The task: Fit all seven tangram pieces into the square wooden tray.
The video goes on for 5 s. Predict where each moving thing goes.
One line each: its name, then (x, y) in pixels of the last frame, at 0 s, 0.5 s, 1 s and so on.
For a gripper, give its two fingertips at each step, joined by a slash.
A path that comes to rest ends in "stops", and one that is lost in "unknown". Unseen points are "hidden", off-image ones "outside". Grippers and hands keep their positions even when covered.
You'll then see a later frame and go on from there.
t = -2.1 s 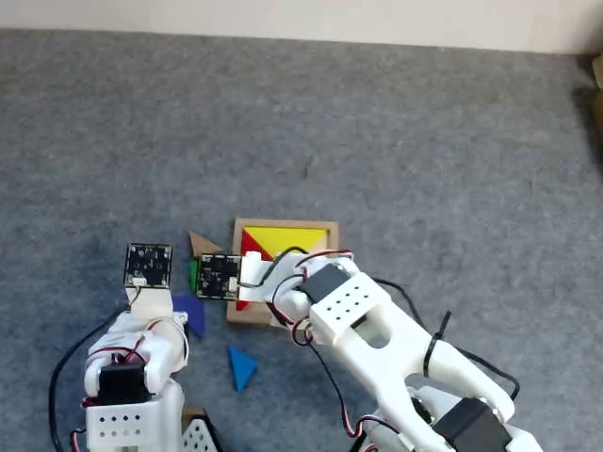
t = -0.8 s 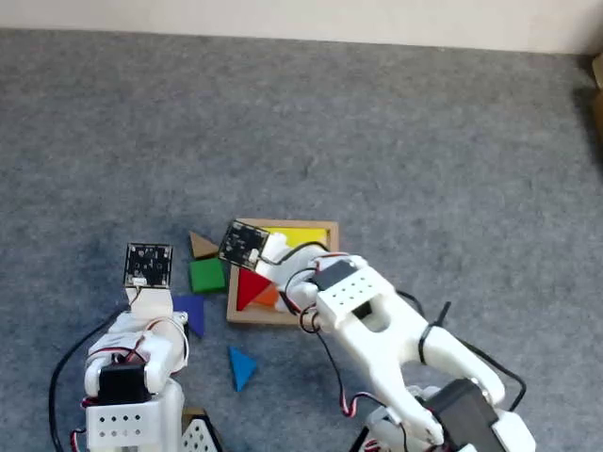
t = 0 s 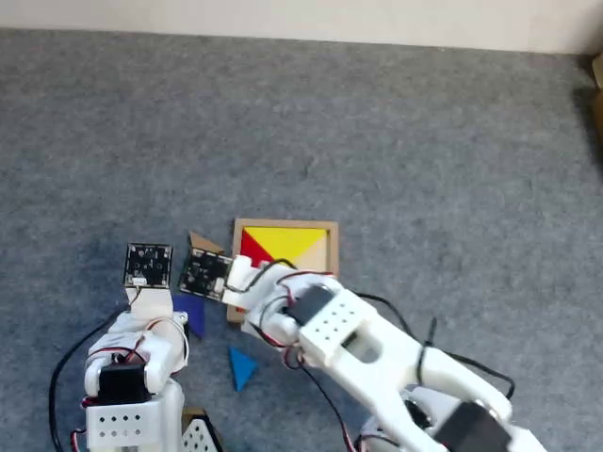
left gripper: (158, 311)/(145, 311) (158, 311)/(145, 311) (158, 311)/(145, 311) (158, 311)/(145, 311) (158, 311)/(145, 311) (158, 311)/(145, 311) (153, 303)/(137, 298) (145, 290)/(122, 278) (166, 282)/(142, 263) (186, 274)/(161, 248) (208, 266)/(182, 237)
right gripper: (263, 299)/(257, 315) (301, 287)/(287, 294) (360, 273)/(337, 271) (406, 288)/(381, 282) (417, 305)/(397, 299) (416, 314)/(397, 310) stops

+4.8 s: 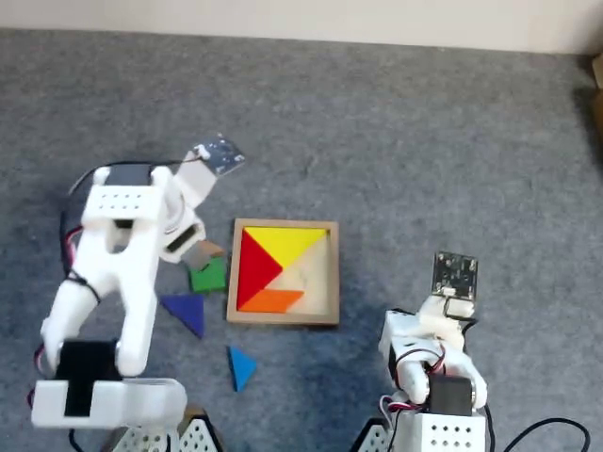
brown triangle: (204, 246) (201, 245) (194, 242) (191, 241) (191, 241) (191, 243) (178, 241) (177, 242) (171, 243) (171, 243) hidden
left gripper: (199, 269)/(172, 239) (212, 260)/(186, 235) (210, 250)/(183, 233) (209, 259)/(184, 234) (220, 260)/(193, 234) (214, 251)/(189, 231) (193, 236)/(174, 220) (200, 243)/(174, 222) (189, 255)/(166, 234) (188, 258)/(165, 235) (187, 268)/(164, 242)

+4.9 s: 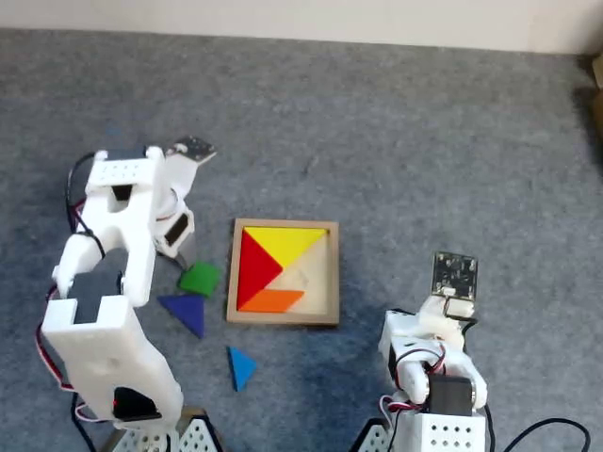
brown triangle: hidden (181, 236) (181, 237) (183, 242) (181, 242) (180, 242) (180, 240) (184, 248) (178, 250) (174, 251) (173, 253)
left gripper: (187, 269)/(163, 243) (190, 262)/(168, 237) (204, 250)/(177, 232) (205, 244)/(180, 226) (205, 248)/(179, 226) (206, 259)/(178, 234) (205, 250)/(180, 229) (201, 246)/(180, 229) (198, 253)/(173, 234) (197, 260)/(170, 240) (195, 263)/(170, 241)

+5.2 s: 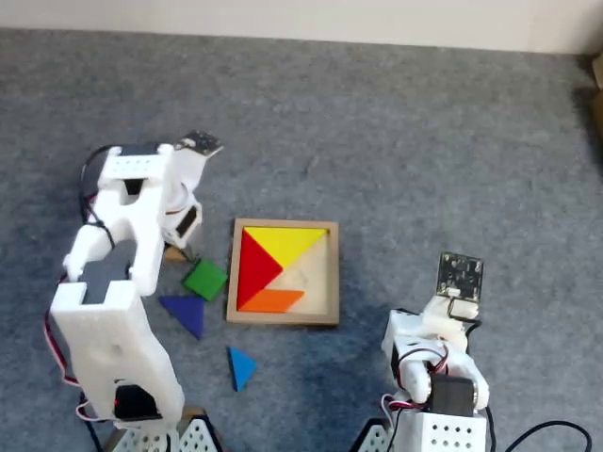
brown triangle: (173, 253) (169, 252) (169, 253) (171, 254) (174, 253) (171, 254) (165, 256) hidden hidden (285, 283) (289, 281)
left gripper: (194, 263)/(170, 241) (191, 270)/(165, 245) (193, 269)/(166, 245) (198, 268)/(170, 245) (203, 265)/(178, 244) (190, 260)/(170, 243) (191, 262)/(172, 247) (216, 266)/(199, 251) (252, 274)/(237, 260) (290, 290)/(275, 274) (291, 281)/(276, 267)

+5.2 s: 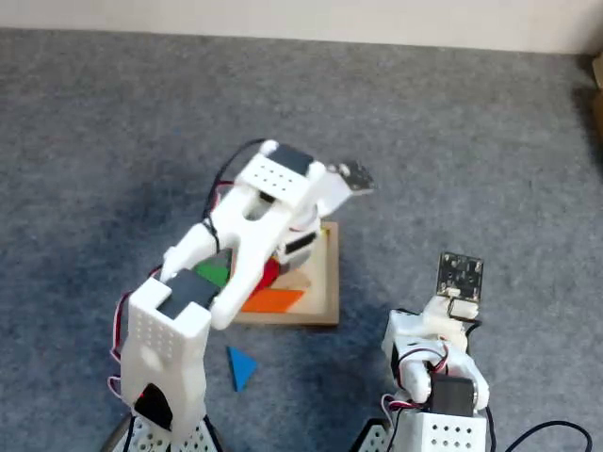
green square: (209, 281) (209, 281) (209, 281) hidden hidden (209, 281) (208, 282) (208, 281) (208, 273) (209, 266) hidden
left gripper: (288, 272)/(274, 260) (294, 271)/(279, 259) (300, 270)/(284, 258) (293, 261)/(275, 250) (276, 248)/(256, 236) (242, 271)/(204, 252) (231, 296)/(190, 273) (223, 297)/(190, 273) (225, 288)/(193, 265) (240, 281)/(211, 259) (305, 284)/(278, 263)

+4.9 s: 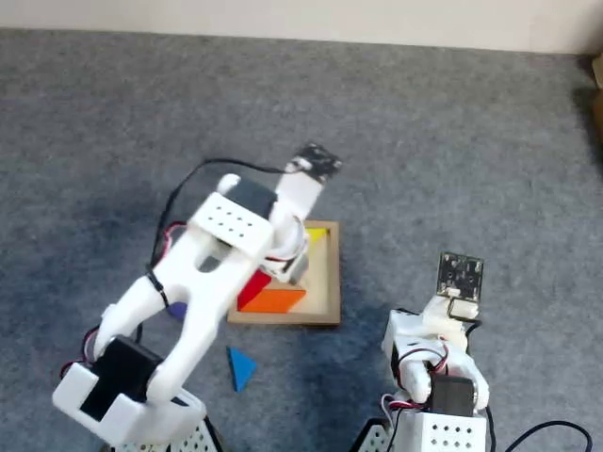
light blue triangle: (241, 366) (241, 366) (241, 366) (241, 366) (241, 366) (241, 366) (241, 366) (241, 366) (241, 367) (238, 363) (231, 351)
left gripper: (296, 282)/(269, 261) (315, 286)/(290, 264) (318, 285)/(293, 260) (320, 282)/(292, 258) (301, 269)/(278, 249) (290, 267)/(266, 248) (269, 279)/(244, 261) (249, 349)/(222, 327) (249, 383)/(223, 358) (248, 379)/(225, 355) (240, 365)/(223, 345)

